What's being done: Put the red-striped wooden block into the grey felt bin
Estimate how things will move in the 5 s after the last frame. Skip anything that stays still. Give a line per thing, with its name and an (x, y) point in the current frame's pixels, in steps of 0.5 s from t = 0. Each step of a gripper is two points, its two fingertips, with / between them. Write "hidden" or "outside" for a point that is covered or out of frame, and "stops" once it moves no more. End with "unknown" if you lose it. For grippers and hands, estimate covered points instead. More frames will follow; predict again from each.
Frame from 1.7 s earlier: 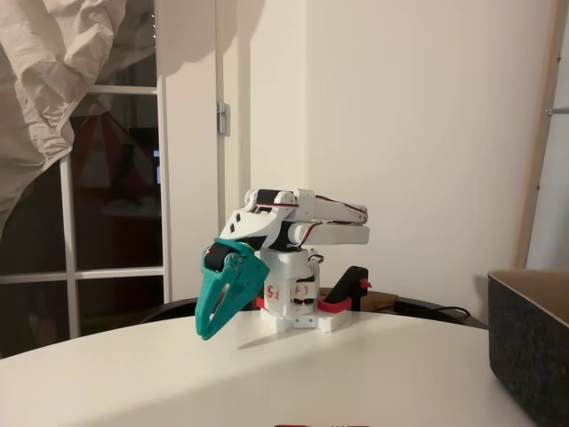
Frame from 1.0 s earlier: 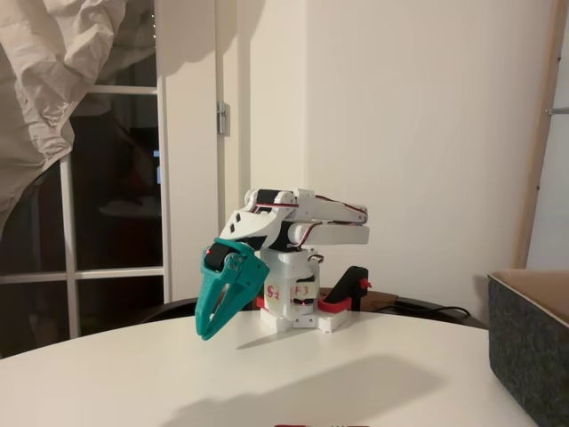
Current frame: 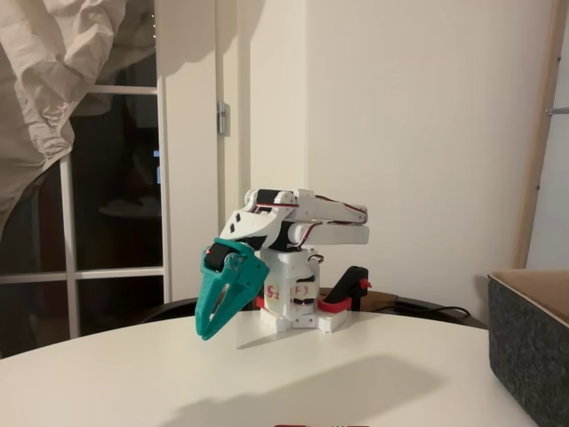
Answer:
teal gripper: (199, 334)/(204, 339) (199, 334)/(204, 339) (199, 333)/(204, 338) (198, 329)/(204, 334) (181, 213)/(186, 226) (211, 242)/(216, 249) (241, 272)/(247, 272) (274, 303)/(279, 296) (310, 338)/(310, 324) (324, 385)/(323, 366) (325, 419)/(324, 401)

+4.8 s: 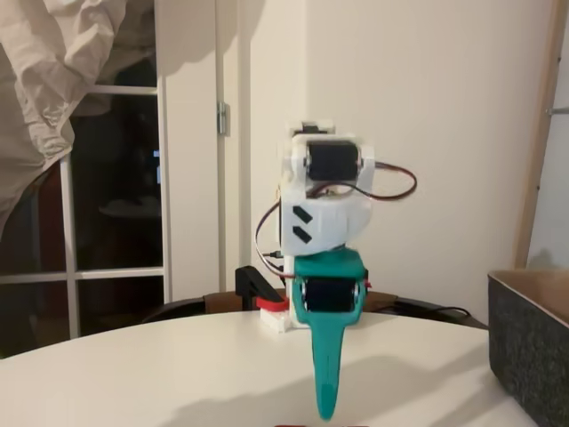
red-striped wooden block: (322, 425) (322, 425) (322, 425) (320, 425) (312, 425) (306, 425) (311, 379) (324, 302) (337, 226) (442, 201) (481, 213)
teal gripper: (326, 418)/(325, 397) (323, 421)/(323, 408) (320, 424)/(320, 418) (317, 425)/(317, 425) (316, 425)/(317, 425) (310, 425)/(311, 425) (314, 380)/(313, 379) (328, 301)/(325, 300) (342, 222)/(336, 220) (455, 200)/(434, 198) (497, 217)/(473, 212)

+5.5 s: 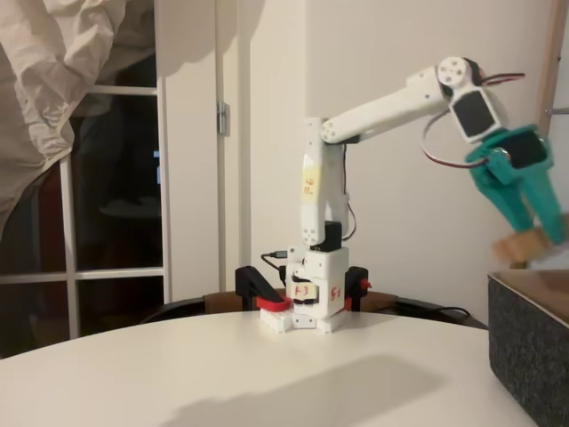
red-striped wooden block: (535, 239) (551, 280) hidden hidden hidden hidden hidden hidden hidden hidden hidden
teal gripper: (558, 242)/(530, 240) (567, 274)/(549, 276) (567, 263)/(526, 267) (506, 207)/(474, 219) (416, 186)/(405, 197) (320, 218)/(320, 219) (268, 263)/(271, 266) (217, 308)/(221, 313) (205, 337)/(212, 342) stops

